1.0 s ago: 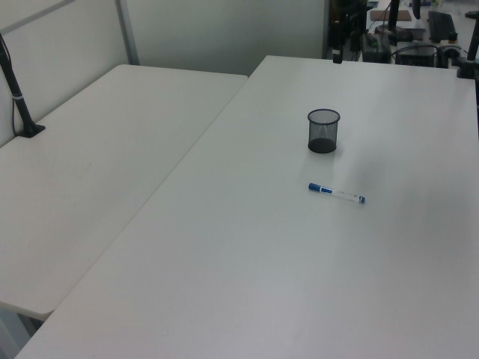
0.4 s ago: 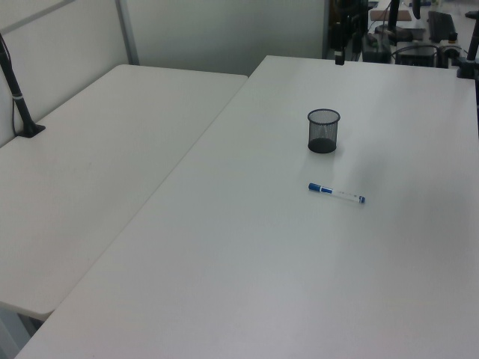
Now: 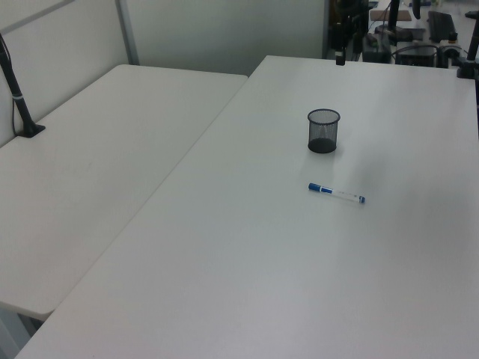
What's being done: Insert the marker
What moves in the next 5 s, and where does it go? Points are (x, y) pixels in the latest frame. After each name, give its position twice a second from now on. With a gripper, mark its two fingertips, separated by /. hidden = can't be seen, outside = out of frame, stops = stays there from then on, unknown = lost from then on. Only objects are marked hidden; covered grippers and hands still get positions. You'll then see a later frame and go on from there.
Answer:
blue and white marker: (337, 193) (337, 193) (337, 193) (337, 193) (337, 193) (337, 193) (337, 193) (337, 193) (338, 191) (338, 191) (330, 150)
gripper: (356, 54)/(341, 65) (356, 56)/(340, 66) (355, 56)/(340, 66) (355, 57)/(341, 67) (355, 65)/(342, 76) (351, 90)/(340, 102) (340, 146)/(334, 163) (328, 177)/(324, 191) (325, 185)/(322, 194) (324, 188)/(323, 192) (316, 151)/(314, 155)

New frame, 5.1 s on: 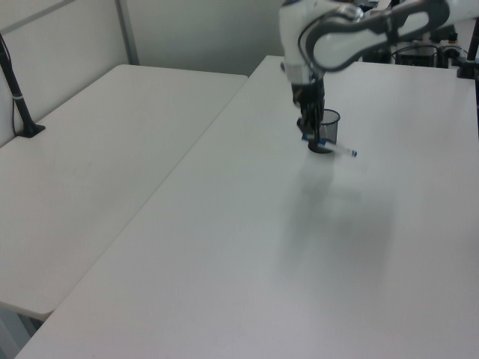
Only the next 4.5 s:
blue and white marker: (329, 146) (336, 93) (326, 83) (312, 102) (312, 108) (322, 126) stops
gripper: (316, 143)/(314, 146) (326, 86)/(323, 88) (317, 74)/(314, 76) (304, 92)/(301, 94) (304, 99)/(301, 101) (318, 101)/(305, 109) (329, 83)/(312, 94) (341, 67)/(325, 79) (351, 57)/(335, 69) (354, 52)/(337, 62)

